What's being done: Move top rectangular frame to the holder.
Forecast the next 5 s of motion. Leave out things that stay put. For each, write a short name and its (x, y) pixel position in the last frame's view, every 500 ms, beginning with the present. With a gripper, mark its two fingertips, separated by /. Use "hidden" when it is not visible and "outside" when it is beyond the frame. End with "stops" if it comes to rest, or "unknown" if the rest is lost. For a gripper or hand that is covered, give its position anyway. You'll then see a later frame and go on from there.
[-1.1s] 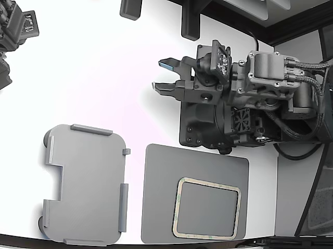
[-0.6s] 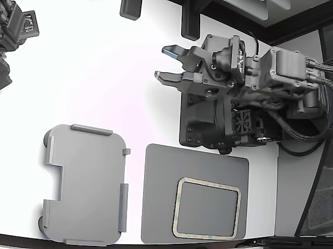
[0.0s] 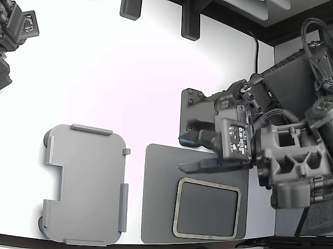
rectangular frame with adhesive backing: (207, 209) (207, 209) (207, 209) (207, 209) (207, 209) (207, 212) (205, 229) (203, 245) (160, 227) (108, 196) (95, 188)
right gripper: (180, 139)/(177, 166) (197, 171)/(195, 196) (202, 180)/(200, 202) (203, 176)/(201, 198) (201, 176)/(199, 193) (199, 179)/(197, 191) (201, 193)/(199, 201) (203, 206)/(201, 211) (173, 191)/(172, 195) (134, 170)/(133, 172) (123, 165)/(122, 167)

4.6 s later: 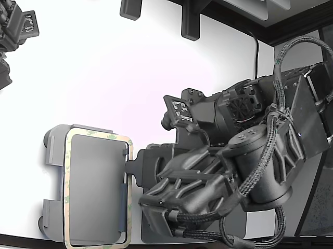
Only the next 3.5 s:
rectangular frame with adhesive backing: (98, 190) (94, 188) (91, 186) (88, 185) stops
right gripper: (126, 165)/(125, 168) (122, 165)/(121, 167) (119, 164)/(118, 166) (116, 164)/(115, 165) (120, 150)/(118, 152) (144, 82)/(133, 96) (157, 57)/(147, 79) (158, 62)/(152, 85)

